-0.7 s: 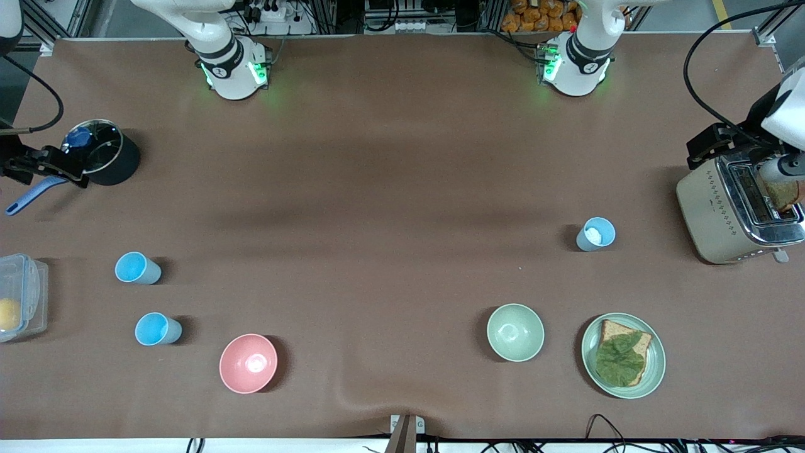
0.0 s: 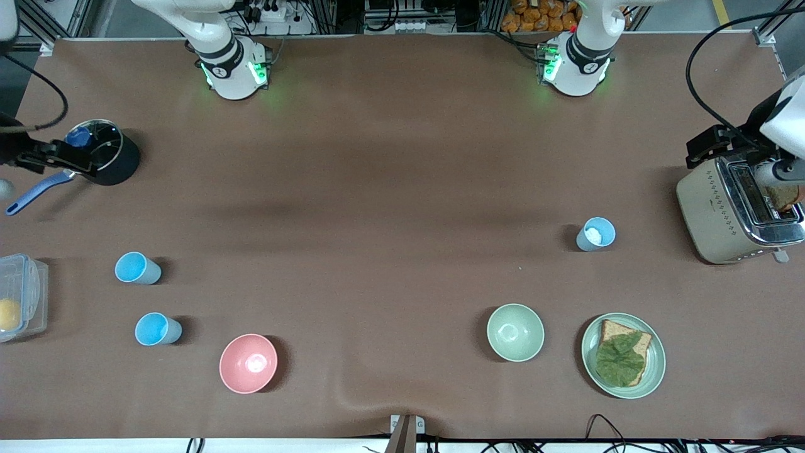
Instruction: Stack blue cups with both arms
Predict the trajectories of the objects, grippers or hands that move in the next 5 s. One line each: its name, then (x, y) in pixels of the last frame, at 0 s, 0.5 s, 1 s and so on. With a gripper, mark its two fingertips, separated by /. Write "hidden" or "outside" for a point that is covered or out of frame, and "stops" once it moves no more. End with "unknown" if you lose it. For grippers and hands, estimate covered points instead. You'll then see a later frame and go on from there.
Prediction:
pale blue cup: (595, 234) (595, 234) (595, 234) (595, 234) (593, 234) (522, 224) (432, 209) (368, 197) stops
bright blue cup: (137, 268) (137, 268) (137, 268) (137, 268) (137, 268) (136, 272) (142, 272) (158, 266) (196, 257) (264, 228) (331, 200)
robot's left gripper: (692, 164)/(747, 161) (666, 228)/(709, 224) (614, 230)/(649, 229) (604, 231)/(631, 230) (610, 231)/(616, 231) (544, 228)/(545, 228) (423, 194)/(424, 194) (379, 190)/(380, 190) (376, 193)/(393, 189) (420, 191)/(459, 178) (570, 179)/(617, 169)
robot's right gripper: (46, 170)/(94, 173) (102, 221)/(141, 225) (121, 246)/(158, 246) (132, 265)/(167, 262) (131, 274)/(162, 269) (146, 272)/(153, 271) (147, 271)/(149, 271) (167, 256)/(169, 255) (196, 254)/(197, 253) (287, 214)/(289, 212) (357, 176)/(359, 174)

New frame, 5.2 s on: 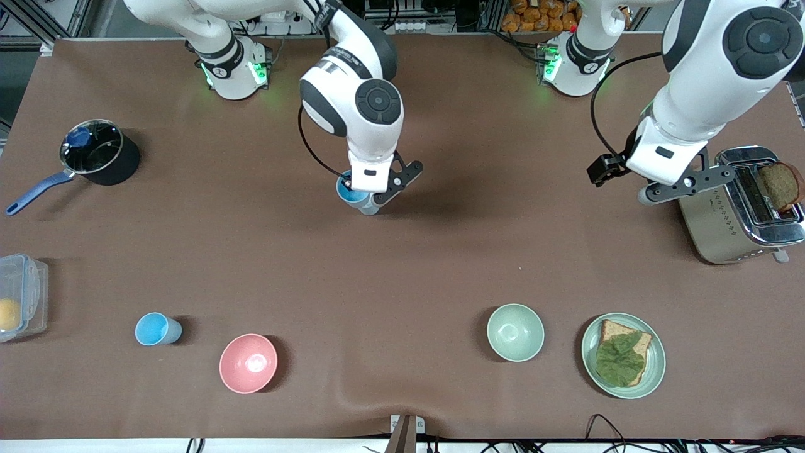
robot's left gripper: (598, 182)/(644, 170) (619, 184)/(664, 171) (620, 188)/(664, 175) (617, 188)/(661, 175) (616, 187)/(660, 175) (616, 187)/(660, 175) (616, 187)/(660, 175) (617, 186)/(662, 174) (621, 178)/(669, 168) (617, 176)/(667, 170) (622, 163)/(675, 160)
robot's right gripper: (364, 182)/(366, 181) (372, 179)/(373, 177) (372, 179)/(374, 178) (373, 178)/(374, 177) (373, 178)/(377, 175) (363, 185)/(382, 172) (322, 194)/(352, 174) (203, 217)/(244, 198) (111, 208)/(160, 199) (69, 163)/(120, 158) (57, 162)/(110, 155)

